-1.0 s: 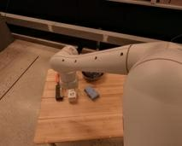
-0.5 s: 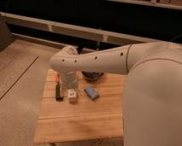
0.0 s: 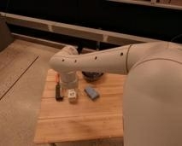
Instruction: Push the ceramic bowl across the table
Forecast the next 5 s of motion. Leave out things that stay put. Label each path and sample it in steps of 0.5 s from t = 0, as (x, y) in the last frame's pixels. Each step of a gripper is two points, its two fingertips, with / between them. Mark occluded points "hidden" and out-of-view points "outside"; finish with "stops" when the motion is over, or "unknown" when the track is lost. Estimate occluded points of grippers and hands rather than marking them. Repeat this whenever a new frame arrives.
robot's right gripper: (63, 96)/(81, 94) (63, 96)/(81, 94) (63, 96)/(81, 94) (65, 84)/(82, 82) (66, 84)/(83, 82) (73, 82)/(88, 83) (77, 80)/(93, 82) (79, 83)/(94, 85) (80, 86)/(95, 87) (85, 86)/(99, 86) (85, 87)/(98, 87)

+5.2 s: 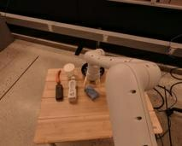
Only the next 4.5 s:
robot's right gripper: (85, 88)/(98, 87) (87, 83)/(100, 82) (88, 84)/(101, 83) (88, 77)/(101, 75) (85, 77)/(98, 74) (86, 78)/(98, 75) (88, 80)/(102, 79) (88, 85)/(101, 85) (91, 77)/(103, 75) (87, 71)/(98, 67)

